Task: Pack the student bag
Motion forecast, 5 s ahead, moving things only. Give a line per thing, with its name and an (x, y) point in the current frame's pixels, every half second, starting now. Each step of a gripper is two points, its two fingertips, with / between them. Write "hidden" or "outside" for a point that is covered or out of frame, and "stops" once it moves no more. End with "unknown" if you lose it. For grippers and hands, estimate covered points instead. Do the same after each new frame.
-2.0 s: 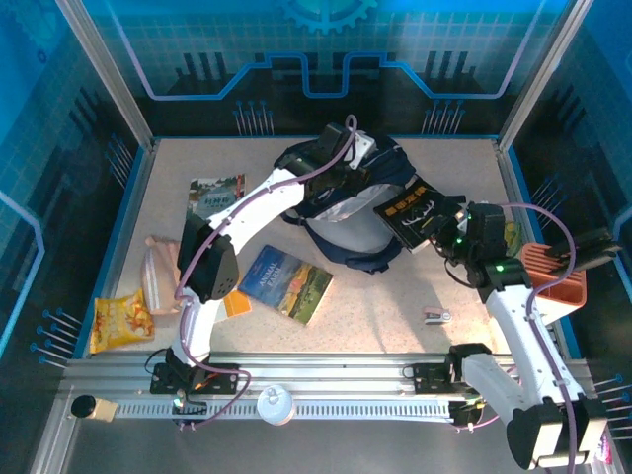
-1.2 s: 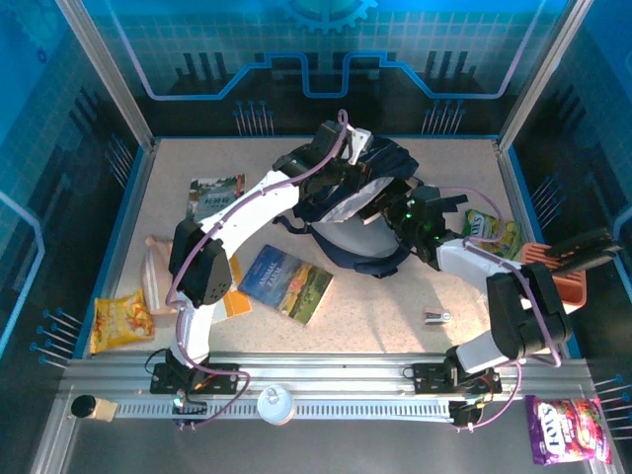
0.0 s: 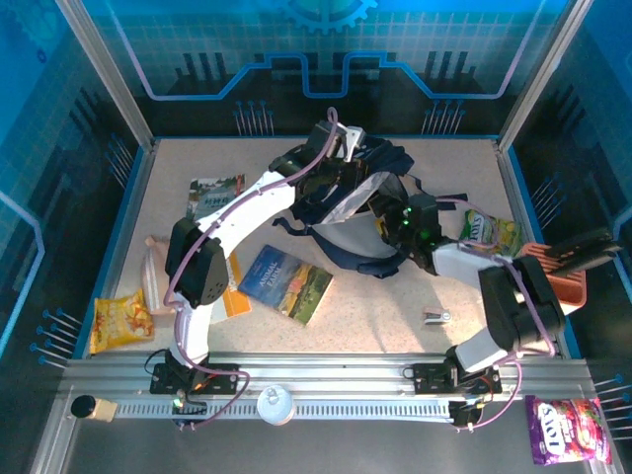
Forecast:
Animal Farm book: (285, 283) (285, 283) (285, 283) (285, 283) (285, 283) (287, 280) (291, 274) (291, 273) stops
robot's left gripper: (343, 158)/(344, 158) (347, 172)/(353, 172) (285, 198)/(307, 189) (198, 219)/(221, 194) (184, 223)/(207, 196) (184, 225)/(207, 198) (205, 240)/(225, 216) (229, 273)/(246, 258) (240, 277)/(251, 268) (245, 276)/(256, 267) (254, 262)/(260, 256)
robot's right gripper: (371, 203)/(376, 220) (409, 204)/(427, 225) (381, 190)/(409, 199) (288, 225)/(311, 215) (268, 257)/(285, 242) (267, 260)/(279, 249) (289, 241)/(300, 238) (301, 247)/(314, 245) (308, 253)/(317, 252) stops

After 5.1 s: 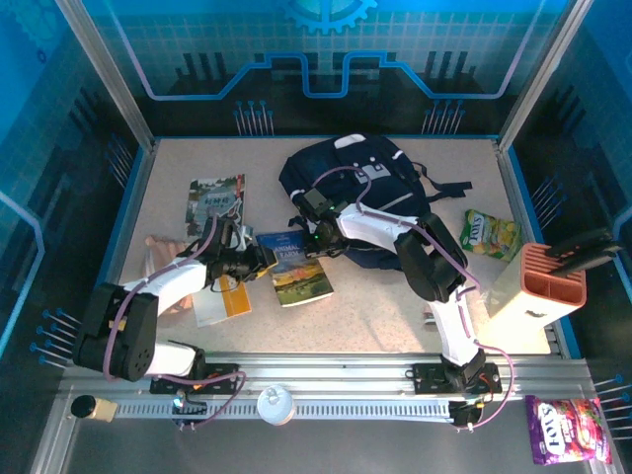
navy blue backpack: (357, 199) (357, 199) (357, 199) (357, 199) (357, 199) (357, 199) (357, 199) (357, 199) (351, 200) (340, 200) (335, 200)
Animal Farm book: (294, 268) (287, 263) (271, 234) (265, 194) (271, 177) (290, 170) (337, 160) (370, 161) (379, 171) (401, 178) (417, 186)
robot's left gripper: (255, 262)/(261, 256) (257, 263)/(260, 261) (228, 237)/(230, 234) (229, 191)/(229, 188) (237, 175)/(236, 172) (238, 175)/(238, 172) (244, 201)/(252, 175) (279, 212)/(292, 193) (286, 205)/(287, 203) (246, 197)/(258, 188) (291, 184)/(317, 188)
robot's right gripper: (310, 255)/(315, 254) (309, 255)/(315, 254) (302, 233)/(320, 234) (302, 198)/(316, 218) (293, 184)/(298, 199) (294, 185)/(295, 187) (343, 181)/(344, 182) (386, 178)/(387, 179) (390, 185)/(392, 187) (403, 193)/(405, 194) (431, 208)/(432, 210)

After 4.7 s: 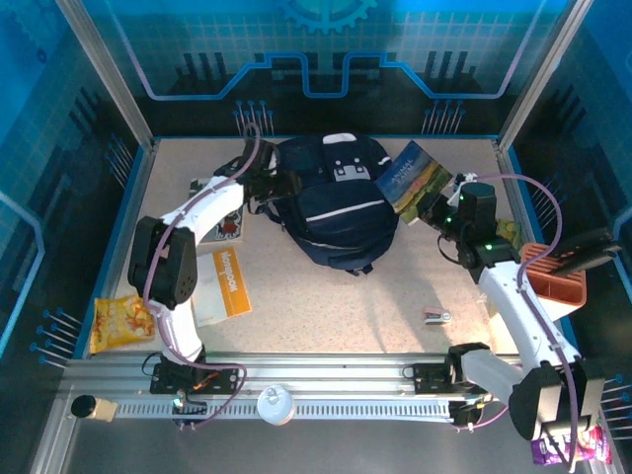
navy blue backpack: (336, 200) (335, 200) (334, 200) (333, 200) (337, 202) (342, 203) (344, 205) (346, 207) stops
Animal Farm book: (414, 182) (419, 188) (425, 195) (431, 201) (430, 205) (429, 209) (407, 207) (370, 201) hidden hidden hidden
robot's left gripper: (256, 188)/(275, 181) (311, 191)/(335, 201) (323, 203)/(339, 219) (328, 204)/(337, 214) (336, 205)/(336, 206) (337, 173)/(338, 173) (343, 168)/(344, 169) (341, 168)/(343, 169) (339, 167)/(340, 167) (334, 167)/(335, 167) (334, 171)/(334, 171)
robot's right gripper: (421, 198)/(423, 200) (435, 213)/(437, 215) (437, 216)/(439, 218) (437, 216)/(439, 218) (441, 220)/(443, 222) (444, 228)/(446, 230) (411, 222)/(412, 224) (378, 217)/(380, 219) (357, 208)/(358, 210) (350, 211)/(356, 225) (387, 223)/(400, 240)

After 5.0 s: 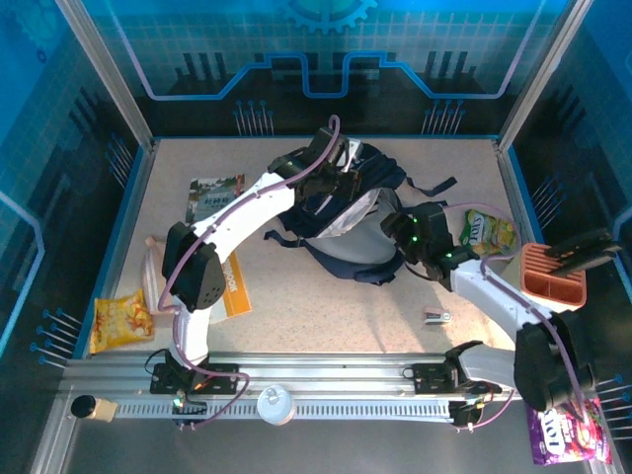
white and orange notebook: (217, 286) (217, 286) (217, 286) (224, 284) (236, 281) (247, 278) (252, 276) stops
robot's left gripper: (334, 171)/(334, 171) (315, 185)/(339, 185) (217, 236)/(246, 217) (202, 275)/(232, 255) (232, 269)/(257, 247) (217, 259)/(242, 235) (191, 286)/(213, 261) (199, 289)/(215, 274) (204, 290)/(215, 279) (206, 289)/(216, 280) (218, 277)/(226, 268)
robot's right gripper: (386, 223)/(399, 240) (405, 207)/(427, 222) (365, 201)/(398, 212) (350, 201)/(381, 210) (347, 201)/(377, 209) (310, 207)/(338, 208) (261, 251)/(282, 244) (263, 263)/(274, 258) (268, 266)/(275, 263) stops

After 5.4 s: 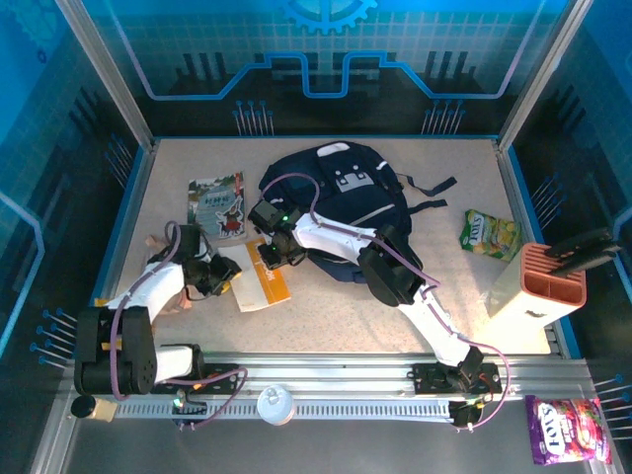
white and orange notebook: (255, 275) (250, 272) (245, 269) (248, 224) (273, 184) (281, 168) (283, 167) (291, 170) (337, 174) (403, 179) (432, 196)
robot's left gripper: (212, 285)/(219, 276) (212, 287)/(218, 280) (207, 278)/(208, 278) (208, 227)/(209, 226) (239, 178)/(239, 177) (247, 167)/(247, 166) (249, 166)/(249, 165) (247, 172)/(247, 167) (252, 189)/(270, 168) (307, 201)/(341, 202) (347, 214)/(364, 228)
robot's right gripper: (272, 264)/(277, 262) (273, 264)/(277, 262) (275, 264)/(285, 259) (301, 204)/(326, 205) (325, 196)/(343, 210) (315, 187)/(322, 208) (303, 179)/(306, 198) (307, 184)/(307, 185) (353, 185)/(353, 186) (417, 196)/(417, 196) (440, 210)/(441, 210)

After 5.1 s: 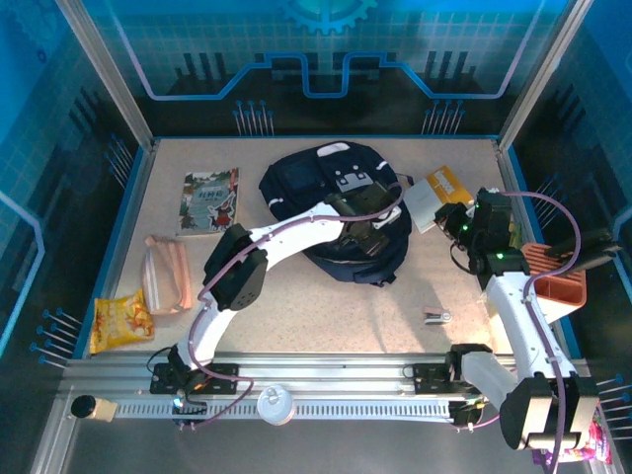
white and orange notebook: (437, 199) (440, 201) (450, 208) (441, 210) (405, 206) (376, 203) hidden hidden hidden hidden hidden
robot's left gripper: (347, 214)/(362, 227) (349, 212)/(357, 220) (353, 210)/(354, 210) (342, 173)/(343, 173) (345, 171)/(346, 171) (344, 170)/(345, 170) (342, 168)/(343, 168) (338, 167)/(339, 167) (339, 175)/(340, 175) (294, 179)/(328, 178) (205, 210)/(236, 195)
robot's right gripper: (442, 211)/(442, 211) (443, 213)/(444, 213) (456, 221)/(456, 221) (447, 222)/(447, 222) (410, 215)/(410, 216) (381, 216)/(381, 216) (359, 209)/(360, 211) (353, 206)/(360, 220) (397, 215)/(412, 235) (405, 199)/(433, 217) (364, 201)/(395, 212)

